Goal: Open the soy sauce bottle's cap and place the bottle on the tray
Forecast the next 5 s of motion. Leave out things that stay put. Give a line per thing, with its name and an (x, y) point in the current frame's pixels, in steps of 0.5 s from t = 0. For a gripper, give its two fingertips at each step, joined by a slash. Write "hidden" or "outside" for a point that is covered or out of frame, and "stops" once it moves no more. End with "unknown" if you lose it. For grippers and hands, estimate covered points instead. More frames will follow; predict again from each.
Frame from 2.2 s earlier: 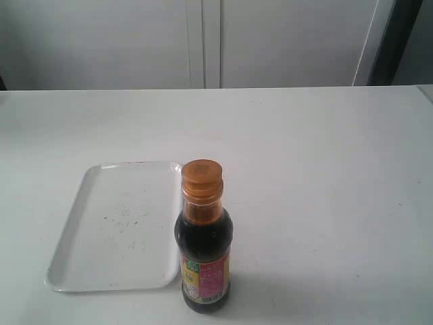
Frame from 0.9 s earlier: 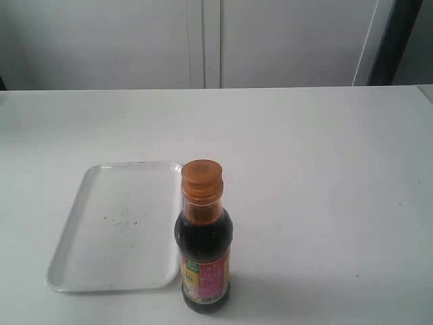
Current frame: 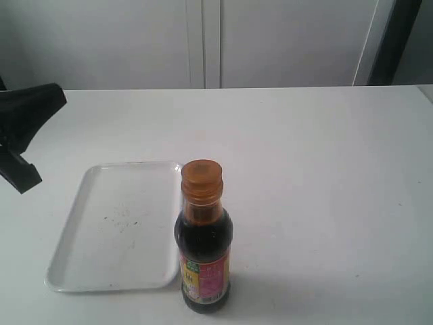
robot's left gripper: (64, 91)/(66, 92) (112, 98)/(126, 113) (149, 82)/(174, 118) (197, 117)/(224, 172) (206, 138)/(234, 191) (221, 150)/(249, 220) (225, 169)/(252, 235) (222, 186)/(249, 252) (214, 199)/(242, 263) (210, 212)/(238, 272) (213, 214)/(238, 267)

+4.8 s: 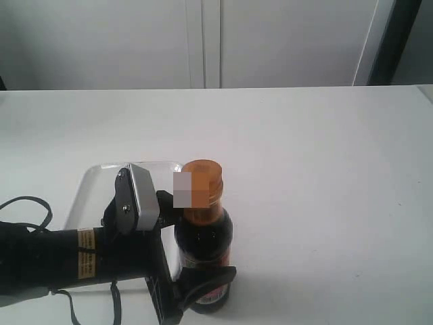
robot's left gripper: (211, 213)/(237, 270) (223, 218)/(243, 260) (225, 221)/(243, 265) stops
robot's right gripper: outside outside outside outside outside outside outside outside (352, 155)/(353, 155) (302, 171)/(302, 171) (251, 203)/(251, 203)

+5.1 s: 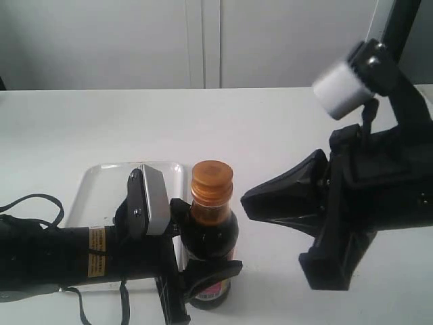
soy sauce bottle with orange flip cap: (210, 237) (210, 237) (210, 235) (212, 229) (212, 229) (212, 229) (208, 218) (204, 207) (194, 187) (161, 141) (126, 131)
robot's left gripper: (226, 223)/(244, 268) (226, 223)/(244, 268) (225, 222)/(243, 266) (227, 222)/(244, 267) (227, 222)/(244, 268) (227, 222)/(244, 268) (226, 219)/(244, 264) (220, 211)/(241, 250) (210, 176)/(235, 213) (176, 134)/(204, 164) (129, 131)/(158, 156)
robot's right gripper: (246, 204)/(246, 204) (204, 230)/(204, 230) (202, 195)/(202, 194) (220, 91)/(220, 91) (260, 58)/(260, 58) (261, 112)/(261, 112) (349, 134)/(350, 134) (402, 117)/(402, 117) (387, 127)/(387, 127) stops

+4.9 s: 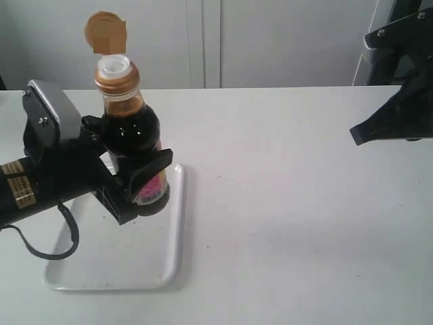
soy sauce bottle with orange flip cap: (132, 130) (104, 135) (100, 148) (95, 153) (95, 156) (97, 159) stops
robot's left gripper: (145, 125)/(173, 151) (109, 127)/(141, 146) (108, 139)/(141, 156) (101, 144)/(135, 158) (108, 148)/(140, 159) (111, 149)/(143, 162) (107, 154)/(139, 165) (102, 151)/(144, 165) (97, 149)/(145, 162) (96, 140)/(144, 153) (85, 108)/(136, 123)

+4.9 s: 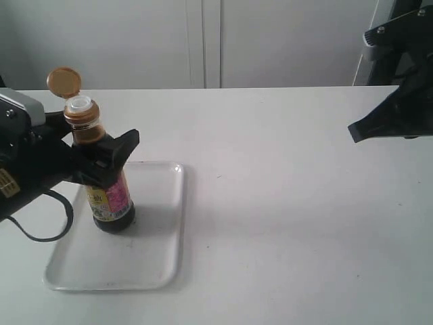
robot's left gripper: (87, 113)/(138, 128) (73, 91)/(127, 105) (51, 66)/(110, 77) (32, 27)/(83, 36) (53, 31)/(56, 31) (32, 45)/(35, 46) outside outside outside outside outside
robot's right gripper: (384, 126)/(384, 126) (382, 128)/(382, 128) (378, 134)/(378, 134) (377, 132)/(377, 132) (376, 130)/(376, 130) (376, 129)/(376, 129) (419, 151)/(419, 151) outside outside outside outside

